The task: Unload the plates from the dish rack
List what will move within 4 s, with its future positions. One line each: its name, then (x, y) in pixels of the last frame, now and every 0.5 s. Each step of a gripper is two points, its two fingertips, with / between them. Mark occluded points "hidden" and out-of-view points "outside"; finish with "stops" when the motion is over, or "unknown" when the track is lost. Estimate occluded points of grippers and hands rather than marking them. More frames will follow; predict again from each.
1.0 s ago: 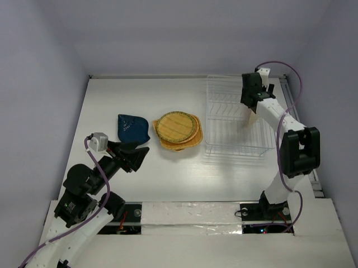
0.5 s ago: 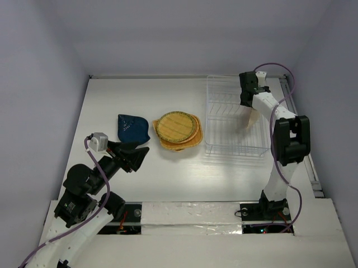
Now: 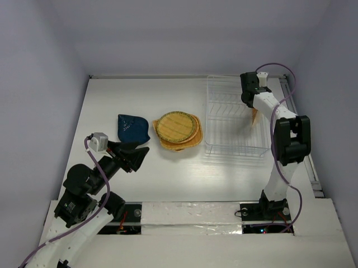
fish-shaped orange wicker plate: (257, 104) (257, 105) (255, 99) (262, 86) (213, 89) (177, 122) stops
left gripper: (149, 148)/(138, 143) (149, 148)/(139, 143) (150, 148)/(139, 143) (150, 146)/(140, 142) (151, 143)/(140, 139) (148, 137)/(136, 134) (148, 136)/(135, 133) (150, 135)/(134, 132) (149, 132)/(132, 127)
right gripper: (252, 104)/(262, 102) (251, 104)/(260, 101) (250, 100)/(260, 97) (259, 88)/(268, 85) (222, 94)/(226, 88) (183, 122)/(188, 117) (185, 122)/(191, 117) (211, 111)/(219, 121) (244, 105)/(255, 119)

